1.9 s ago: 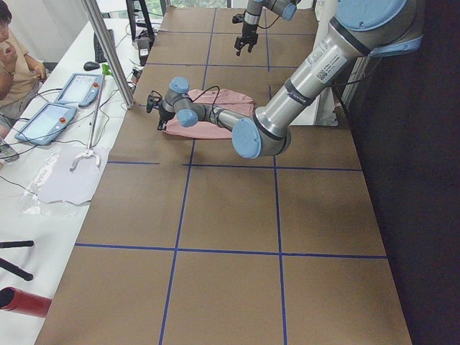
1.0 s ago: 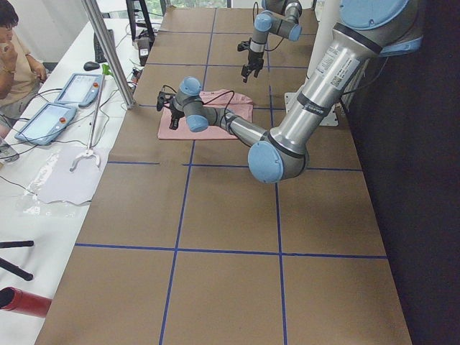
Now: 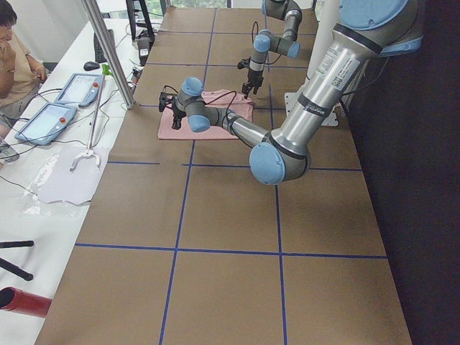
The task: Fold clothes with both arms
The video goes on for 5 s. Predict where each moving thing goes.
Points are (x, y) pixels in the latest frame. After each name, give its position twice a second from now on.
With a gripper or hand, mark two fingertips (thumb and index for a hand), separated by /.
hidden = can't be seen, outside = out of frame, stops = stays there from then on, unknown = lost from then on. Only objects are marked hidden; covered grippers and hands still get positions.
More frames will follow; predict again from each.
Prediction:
hand on the left: (10, 59)/(14, 55) (9, 55)/(12, 51) (8, 51)/(10, 47) (6, 47)/(9, 42) (11, 42)/(14, 38) (15, 37)/(20, 34) (24, 42)/(29, 40) (35, 54)/(40, 54) (47, 67)/(52, 69) (48, 70)/(53, 72) (47, 70)/(53, 73)
hand on the right: (40, 75)/(43, 80) (40, 74)/(43, 80) (40, 74)/(43, 80) (40, 73)/(43, 79) (40, 72)/(43, 78) (40, 72)/(43, 77) (41, 70)/(45, 75) (44, 67)/(48, 72) (46, 64)/(51, 69) (48, 65)/(53, 69) (49, 66)/(54, 70)
robot's left gripper: (174, 128)/(175, 118) (174, 128)/(175, 117) (175, 127)/(175, 117) (175, 126)/(176, 115) (202, 118)/(200, 107) (244, 127)/(240, 117) (255, 134)/(250, 125) (258, 137)/(254, 129) (257, 134)/(256, 133) (260, 121)/(259, 121) (235, 104)/(235, 104)
robot's right gripper: (246, 100)/(255, 95) (246, 103)/(255, 98) (248, 104)/(253, 100) (251, 102)/(251, 102) (250, 99)/(251, 98) (251, 96)/(252, 96) (252, 96)/(252, 95) (252, 96)/(252, 95) (252, 96)/(252, 95) (256, 87)/(257, 87) (244, 72)/(244, 72)

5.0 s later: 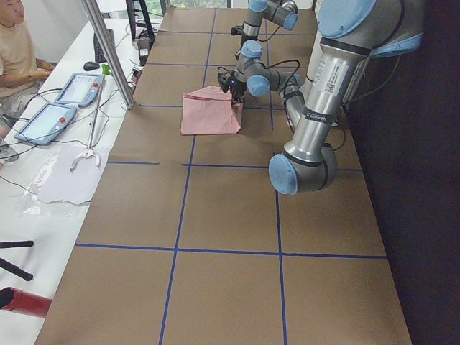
robot's left gripper: (231, 104)/(231, 104) (201, 110)/(200, 110) (191, 119)/(191, 118) (178, 132)/(178, 127) (171, 135)/(171, 123) (154, 148)/(159, 134) (146, 180)/(157, 165) (152, 204)/(164, 186) (163, 221)/(177, 200) (184, 230)/(195, 206) (200, 240)/(209, 216)
robot's right gripper: (241, 71)/(241, 71) (205, 77)/(206, 76) (194, 83)/(195, 83) (182, 91)/(188, 89) (170, 81)/(181, 77) (177, 52)/(185, 47) (191, 21)/(195, 16) (205, 14)/(207, 9) (210, 14)/(211, 9) (216, 16)/(216, 10) (218, 16)/(218, 11)

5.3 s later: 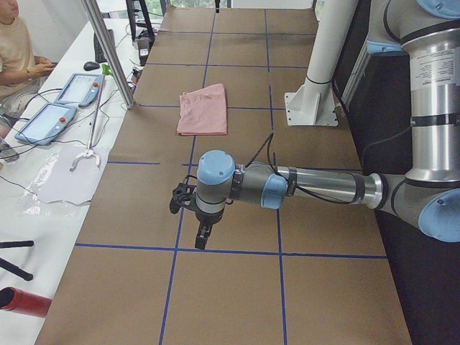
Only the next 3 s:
robot's left gripper: (201, 246)/(210, 222) (207, 252)/(214, 227) (215, 254)/(219, 228) stops

